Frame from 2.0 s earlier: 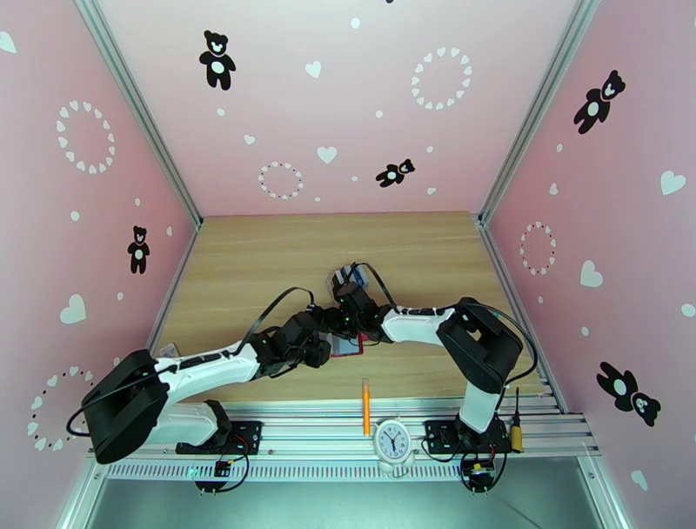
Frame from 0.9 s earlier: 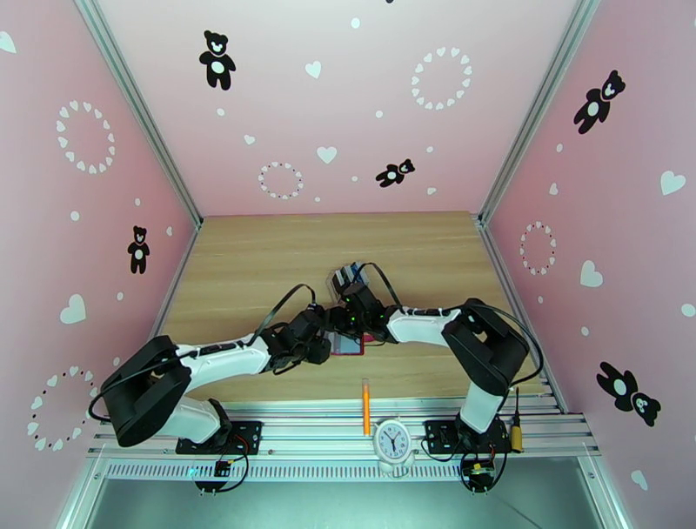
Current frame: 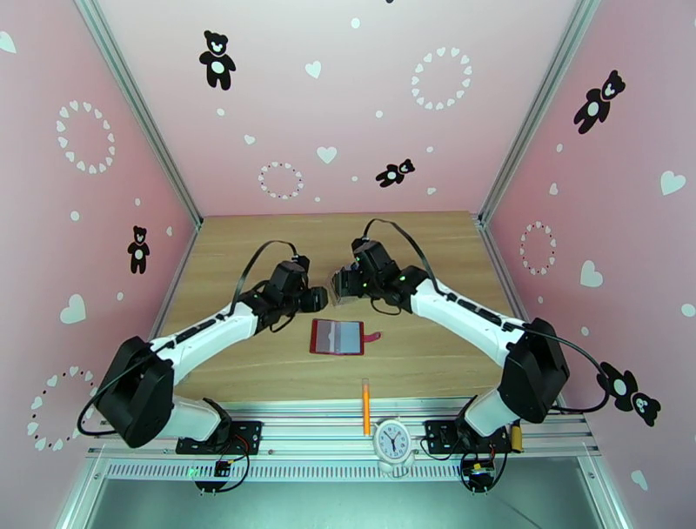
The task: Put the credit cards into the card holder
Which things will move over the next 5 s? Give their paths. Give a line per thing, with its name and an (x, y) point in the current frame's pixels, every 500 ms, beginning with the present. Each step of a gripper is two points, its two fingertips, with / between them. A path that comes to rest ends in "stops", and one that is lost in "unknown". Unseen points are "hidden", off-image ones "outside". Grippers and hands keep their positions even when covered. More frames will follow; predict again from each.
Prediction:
left gripper: (326, 292)/(325, 305) (337, 280)/(336, 293) stops
right gripper: (336, 280)/(338, 293) (355, 264)/(359, 274) (349, 269)/(356, 278) (351, 273)/(359, 281) (352, 273)/(360, 281) (352, 272)/(361, 279) (351, 269)/(361, 275) stops

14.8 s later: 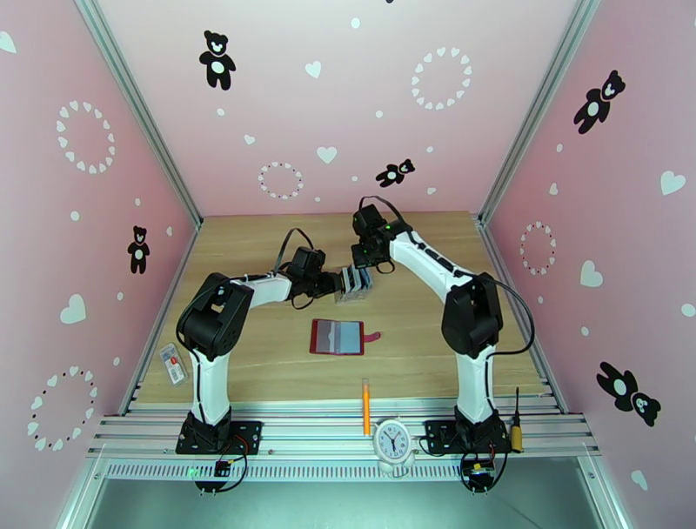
blue credit card: (364, 275) (367, 274) (362, 288) (357, 313) (351, 326) (345, 331) stops
left gripper: (341, 278)/(343, 290) (338, 279)/(339, 291) (335, 278)/(335, 290) (329, 301)/(328, 314) (324, 318)/(323, 331) (321, 327)/(319, 340) stops
right gripper: (359, 266)/(362, 267) (363, 262)/(365, 264) (365, 276)/(367, 280) (363, 302)/(363, 305) (358, 316)/(358, 320) (351, 321)/(351, 324) stops

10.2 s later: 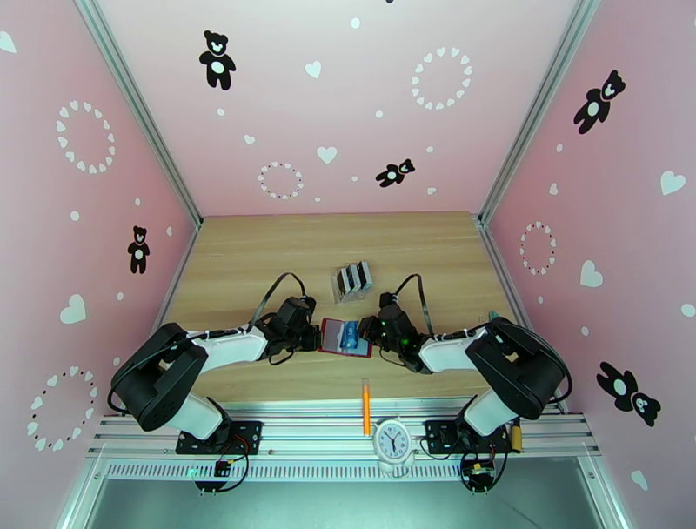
blue credit card: (349, 334) (348, 335) (346, 337) (344, 337) (344, 337) (350, 340) (352, 341) (350, 341) (345, 341) (340, 342) (333, 344)
right gripper: (357, 328)/(357, 331) (356, 329)/(356, 332) (353, 330)/(353, 333) (350, 329)/(350, 332) (349, 329)/(350, 333) (349, 334)/(352, 339) (349, 339)/(353, 344) (346, 340)/(351, 345) (339, 341)/(344, 346) (339, 338)/(344, 344) (347, 332)/(352, 338)

